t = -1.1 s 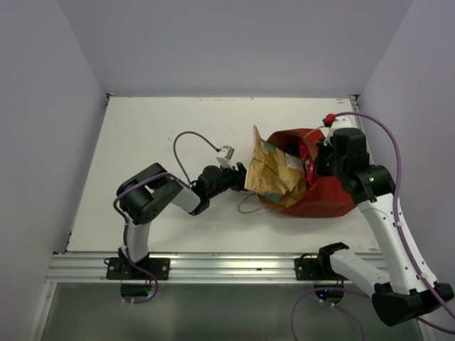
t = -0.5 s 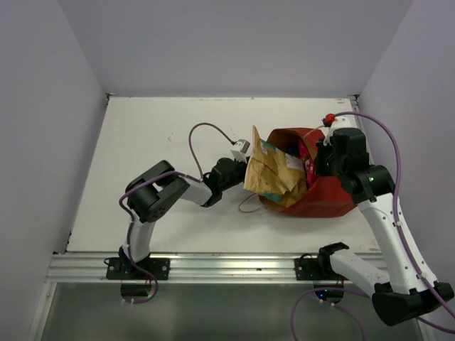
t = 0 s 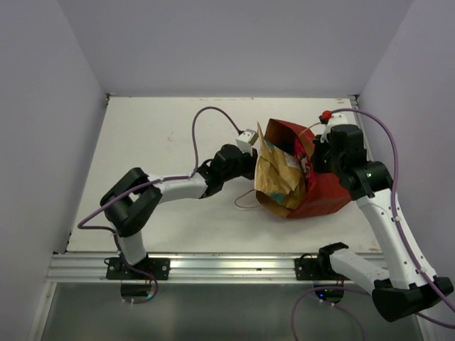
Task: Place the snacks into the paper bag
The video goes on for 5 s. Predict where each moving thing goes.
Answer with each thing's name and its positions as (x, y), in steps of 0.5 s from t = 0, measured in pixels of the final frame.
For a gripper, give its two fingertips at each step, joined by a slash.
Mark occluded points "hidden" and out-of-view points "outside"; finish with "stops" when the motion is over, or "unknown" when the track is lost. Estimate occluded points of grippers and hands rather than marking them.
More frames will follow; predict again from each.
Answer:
red paper bag: (302, 170) (284, 155) (259, 142) (258, 142) (253, 145) (247, 143) (244, 142) (254, 144) stops
tan and teal chip bag: (279, 170) (291, 150) (265, 148) (267, 148) (261, 143) (251, 133) (238, 132) (248, 133) stops
pink-red snack packet: (304, 162) hidden hidden (280, 156) (276, 151) (269, 144) (269, 141) (275, 145) stops
purple snack packet: hidden (264, 173) (236, 158) (238, 164) (235, 162) (228, 156) hidden hidden hidden hidden hidden
red-orange snack packet: hidden (268, 152) (244, 135) (246, 141) (244, 146) (236, 148) hidden (238, 147) (235, 150) stops
dark blue snack packet: (288, 149) (267, 139) (247, 117) (246, 125) (243, 133) (233, 139) hidden (233, 143) stops
robot's left gripper: (267, 166)/(267, 166) (258, 129)/(258, 129) (245, 106)/(245, 106) (236, 108)/(236, 108) (236, 112)/(236, 112) (235, 99)/(239, 100) (236, 88)/(244, 88) (217, 88)/(227, 89) (200, 125)/(215, 125) (198, 119)/(214, 119) (168, 90)/(189, 92)
robot's right gripper: (313, 159)/(313, 159) (308, 151)/(308, 151) (290, 161)/(290, 160) (293, 154)/(293, 154) (288, 151)/(288, 151) (282, 139)/(282, 139) (282, 134)/(283, 134) (290, 144)/(290, 144) (291, 143)/(294, 142) (285, 137)/(307, 135) (309, 127)/(335, 127)

